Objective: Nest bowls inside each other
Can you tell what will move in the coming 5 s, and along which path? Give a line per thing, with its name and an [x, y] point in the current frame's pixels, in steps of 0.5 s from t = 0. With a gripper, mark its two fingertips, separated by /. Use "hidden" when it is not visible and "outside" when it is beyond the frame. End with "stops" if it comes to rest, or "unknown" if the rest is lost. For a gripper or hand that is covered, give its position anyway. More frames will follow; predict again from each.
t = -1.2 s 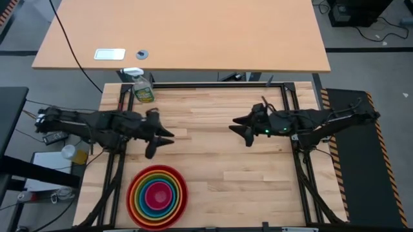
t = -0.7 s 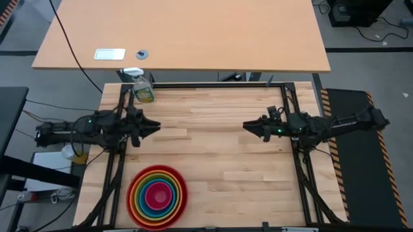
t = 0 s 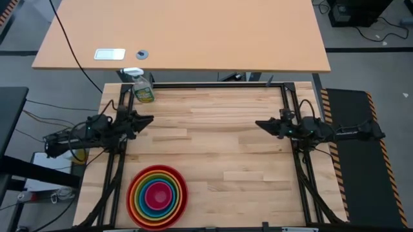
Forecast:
robot's left gripper: [153, 117]/[153, 119] [152, 113]/[152, 115] [152, 112]/[152, 114] [154, 116]/[154, 118] [160, 122]/[160, 125] [162, 123]/[163, 128] stops
robot's right gripper: [256, 122]/[255, 121] [264, 121]/[262, 120] [264, 119]/[263, 118] [264, 116]/[263, 114] stops

